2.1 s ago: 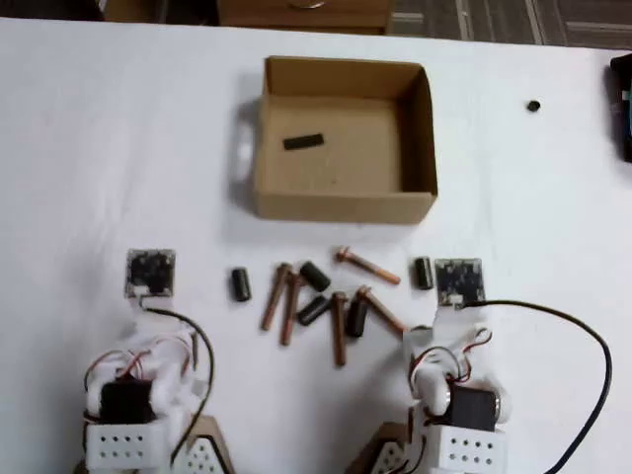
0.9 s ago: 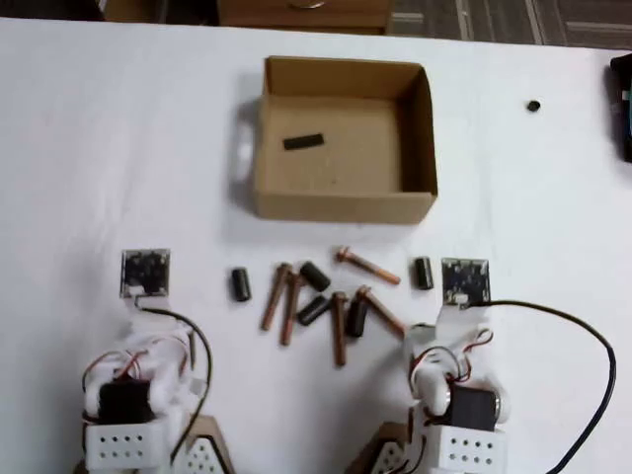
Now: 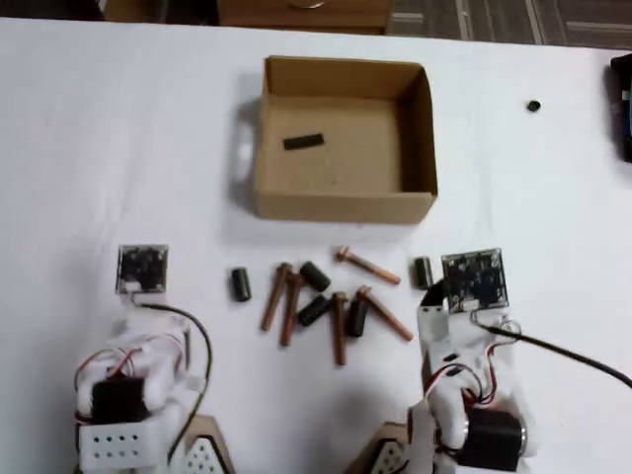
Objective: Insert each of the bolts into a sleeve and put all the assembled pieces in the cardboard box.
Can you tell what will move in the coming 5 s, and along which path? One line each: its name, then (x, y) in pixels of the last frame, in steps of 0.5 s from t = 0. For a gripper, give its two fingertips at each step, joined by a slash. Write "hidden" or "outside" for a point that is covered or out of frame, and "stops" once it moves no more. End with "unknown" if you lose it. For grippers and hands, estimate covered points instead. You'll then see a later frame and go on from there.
black sleeve: (424, 273) (424, 273) hidden (424, 273) (424, 273) (430, 272) (440, 271) hidden hidden hidden hidden
left gripper: (161, 334)/(171, 334) (135, 296)/(146, 296) (141, 299)/(152, 298) (141, 299)/(152, 298) (143, 299)/(154, 299) (183, 299)/(194, 301) (251, 292)/(267, 299) (266, 284)/(289, 292) (268, 283)/(293, 291) stops
right gripper: (437, 284)/(448, 282) (433, 283)/(451, 281) (407, 286)/(436, 282) (414, 276)/(441, 275) (411, 277)/(437, 274) (420, 275)/(441, 274) (444, 266)/(464, 267) (468, 265)/(489, 267) (473, 275)/(494, 278) (469, 285)/(491, 288) (469, 285)/(491, 288)

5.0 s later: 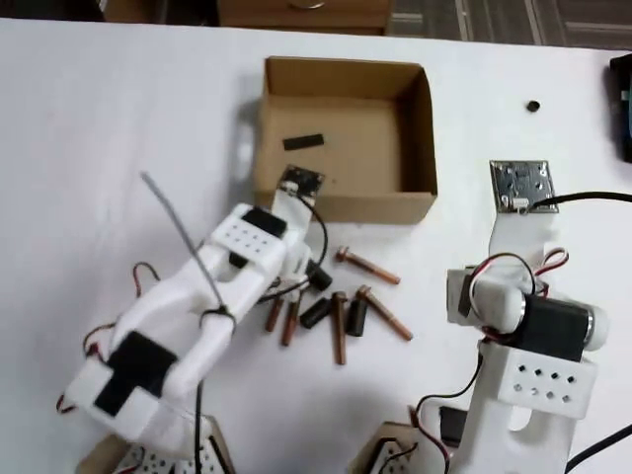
black sleeve: hidden hidden hidden hidden hidden hidden hidden hidden hidden (381, 275) (330, 273)
copper bolt: (278, 297) (278, 297) (278, 297) (278, 297) (278, 297) (278, 297) (282, 298) (279, 280) (266, 252) (259, 228) (268, 210)
left gripper: (270, 287)/(290, 295) (278, 300)/(300, 309) (275, 299)/(303, 310) (269, 296)/(294, 304) (268, 294)/(289, 301) (271, 294)/(286, 300) (276, 292)/(290, 297) (275, 272)/(288, 278) (259, 243)/(274, 248) (250, 219)/(267, 223) (257, 202)/(275, 204)
right gripper: (469, 285)/(491, 288) (469, 283)/(491, 286) (465, 287)/(487, 290) (464, 287)/(485, 290) (463, 286)/(485, 289) (463, 286)/(485, 289) (463, 286)/(485, 289) (462, 285)/(484, 288) (425, 283)/(449, 284) (368, 283)/(394, 278) (317, 284)/(343, 274)

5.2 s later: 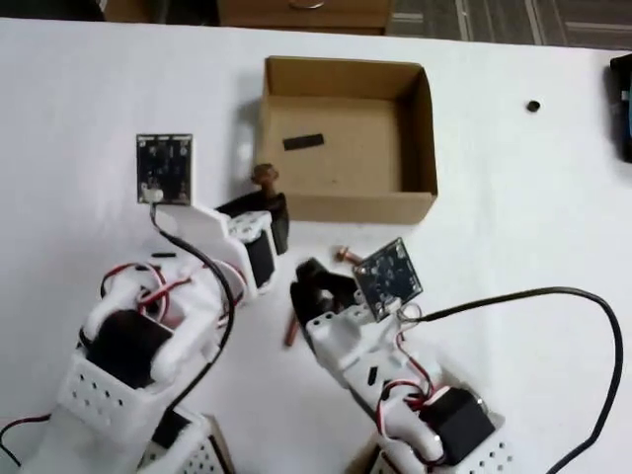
black sleeve: (310, 272) (306, 271) (305, 271) (305, 271) (306, 271) (316, 271) (350, 257) (361, 256) (394, 227) hidden hidden
copper bolt: (272, 203) (276, 209) (283, 215) (293, 227) (297, 253) (313, 269) (350, 258) (361, 258) (393, 230) (396, 174) (398, 167)
left gripper: (260, 195)/(278, 197) (264, 200)/(284, 202) (271, 205)/(290, 207) (280, 217)/(300, 219) (284, 243)/(303, 247) (294, 259)/(347, 266) (250, 202)/(338, 225) (181, 185)/(195, 190) (204, 294)/(215, 298) (208, 304)/(219, 308) (210, 310)/(221, 313)
right gripper: (297, 284)/(323, 272) (293, 281)/(318, 269) (292, 280)/(317, 268) (293, 280)/(317, 268) (294, 280)/(318, 268) (304, 279)/(328, 266) (337, 256)/(363, 251) (348, 254)/(374, 250) (379, 223)/(406, 223) (386, 166)/(408, 166) (389, 160)/(409, 158)

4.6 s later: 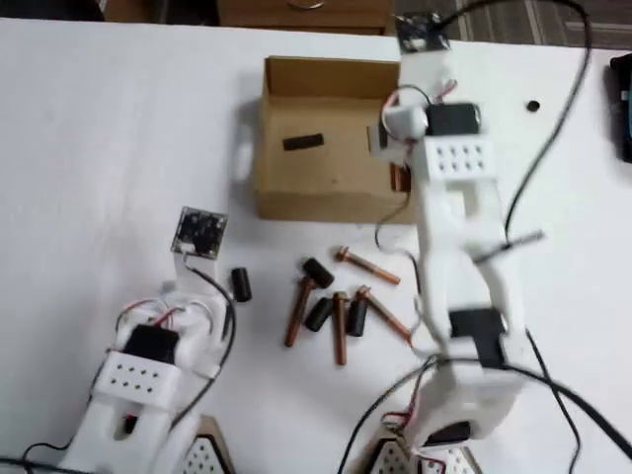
copper bolt: (396, 163) (399, 168) (402, 178) (408, 181) hidden (413, 182) stops
black sleeve: (357, 317) (357, 317) (357, 317) (357, 317) (357, 317) (357, 317) (357, 317) (357, 318) (358, 322) (356, 316) (349, 292)
right gripper: (387, 155)/(408, 154) (389, 161)/(410, 159) (386, 166)/(427, 162) (389, 150)/(426, 147) (372, 218)/(405, 211) (346, 278)/(374, 269) (340, 287)/(369, 277) (337, 306)/(366, 295) (344, 321)/(369, 312) (344, 316)/(365, 307) (344, 287)/(365, 281)

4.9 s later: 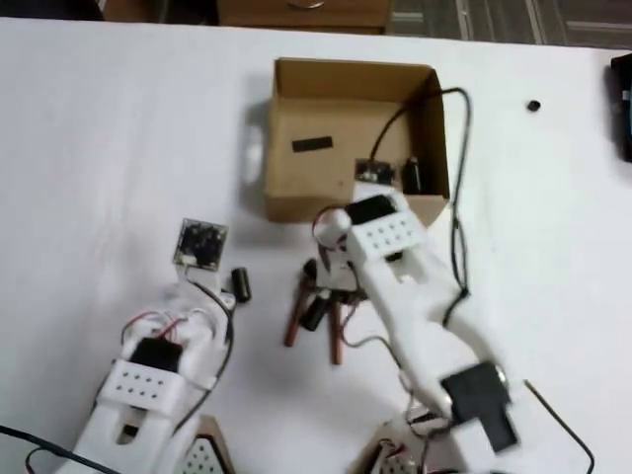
black sleeve: (349, 292) hidden hidden (407, 239) (415, 239) (419, 239) (419, 239) (419, 239) (414, 243) (404, 244) (368, 234)
copper bolt: (299, 310) (299, 310) (299, 310) (299, 310) (299, 310) (299, 310) (299, 310) (302, 311) (289, 302) (270, 289) hidden
black sleeve: (315, 313) (315, 313) (315, 313) (315, 313) (315, 313) (315, 313) (326, 314) (333, 315) stops
left gripper: (209, 312)/(220, 315) (209, 312)/(220, 315) (207, 300)/(219, 303) (219, 284)/(231, 289) (260, 293)/(275, 299) (289, 299)/(309, 309) (291, 300)/(316, 311) (297, 302)/(316, 310) (286, 292)/(299, 298) (269, 267)/(282, 273) (278, 208)/(293, 214)
right gripper: (339, 292)/(359, 284) (364, 266)/(385, 265) (384, 248)/(406, 251) (395, 244)/(418, 246) (402, 243)/(426, 247) (406, 243)/(430, 248) (406, 243)/(430, 248) (406, 243)/(430, 248) (402, 248)/(425, 250) (391, 250)/(415, 250) (355, 239)/(380, 237)

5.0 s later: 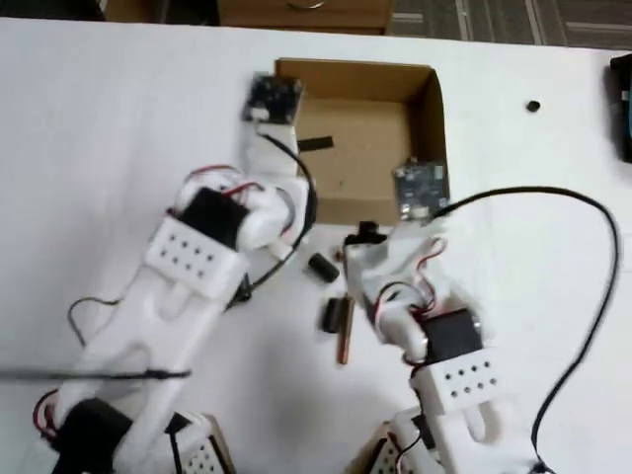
black sleeve: (368, 234) (310, 249) (307, 252) (298, 251) (303, 248) (305, 248) (300, 249) (302, 247) (311, 242) (319, 237) (398, 200)
copper bolt: hidden (295, 199) (303, 181) (301, 184) (300, 188) (300, 193) (299, 195) (304, 205) (311, 222) (319, 238) (398, 203)
left gripper: (278, 208)/(293, 214) (287, 185)/(305, 190) (291, 161)/(312, 167) (290, 164)/(311, 170) (290, 168)/(310, 175) (289, 173)/(309, 180) (288, 176)/(309, 182) (283, 173)/(315, 180) (274, 168)/(324, 176) (266, 164)/(333, 172) (202, 176)/(217, 179)
right gripper: (355, 239)/(380, 237) (297, 256)/(322, 248) (294, 259)/(319, 250) (286, 260)/(311, 246) (291, 255)/(316, 242) (293, 255)/(317, 241) (288, 258)/(313, 243) (290, 253)/(315, 241) (298, 245)/(323, 235) (306, 236)/(332, 230) (383, 199)/(410, 199)

